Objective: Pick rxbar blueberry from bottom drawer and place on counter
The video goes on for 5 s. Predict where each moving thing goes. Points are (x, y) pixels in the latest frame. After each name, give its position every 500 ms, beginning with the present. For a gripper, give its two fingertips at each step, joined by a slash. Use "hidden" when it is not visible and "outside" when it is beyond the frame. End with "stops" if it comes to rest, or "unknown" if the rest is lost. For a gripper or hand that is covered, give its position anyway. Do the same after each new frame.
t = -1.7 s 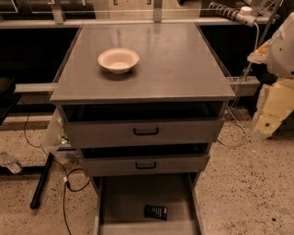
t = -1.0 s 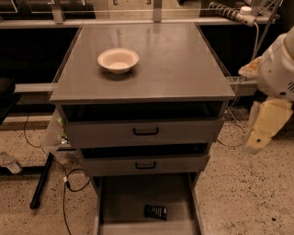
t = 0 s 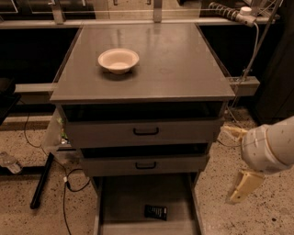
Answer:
robot gripper: (222, 128)/(230, 201) (217, 137)/(223, 205) (208, 149)/(211, 212) (201, 160)/(203, 216) (197, 168)/(195, 218) (199, 171)/(196, 219) (196, 176)/(193, 221) (187, 183)/(187, 226) (178, 190)/(179, 232) (173, 195)/(175, 233) (169, 193)/(171, 233)

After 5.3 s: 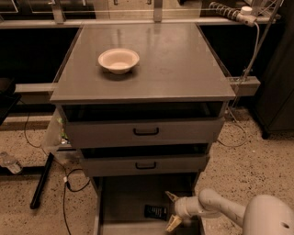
dark blue rxbar blueberry packet: (156, 213) (156, 213) (156, 213) (156, 213) (156, 213) (156, 213) (156, 214) (156, 213) (157, 212) (162, 208) (173, 200)
robot gripper: (166, 192)/(168, 230) (163, 192)/(164, 230) (160, 193)/(160, 230) (160, 195)/(159, 231) (159, 198)/(157, 228) (156, 205)/(155, 224) (156, 207)/(155, 221) (156, 207)/(155, 220) (157, 206)/(156, 219) (161, 202)/(161, 215) (172, 193)/(172, 208)

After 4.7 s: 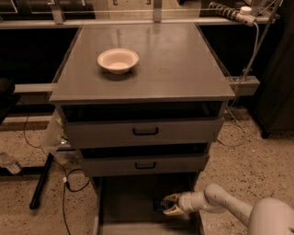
dark blue rxbar blueberry packet: (165, 205) (177, 198) (185, 188) (190, 177) (191, 173) (192, 172) (194, 164) (197, 146) (201, 125) (204, 109) (197, 93)
robot gripper: (164, 199)/(164, 213) (176, 191)/(176, 205) (184, 181)/(184, 196) (190, 169)/(191, 185) (191, 165)/(192, 181) (191, 164)/(193, 181) (192, 155)/(195, 173) (193, 137)/(198, 156) (196, 115)/(201, 136) (199, 99)/(203, 121) (194, 82)/(197, 104)

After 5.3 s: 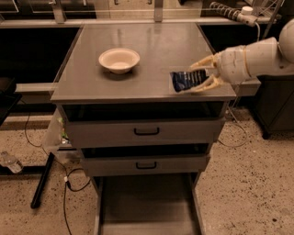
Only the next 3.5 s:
dark blue rxbar blueberry packet: (190, 80) (184, 69) (179, 58) (175, 60) (171, 61) (169, 61) (170, 58) (167, 68)
robot gripper: (189, 69)/(192, 90) (184, 58)/(185, 79) (180, 48)/(178, 67) (176, 50)/(173, 68) (172, 52)/(169, 68) (170, 52)/(166, 67) (172, 50)/(166, 65) (182, 38)/(168, 79)

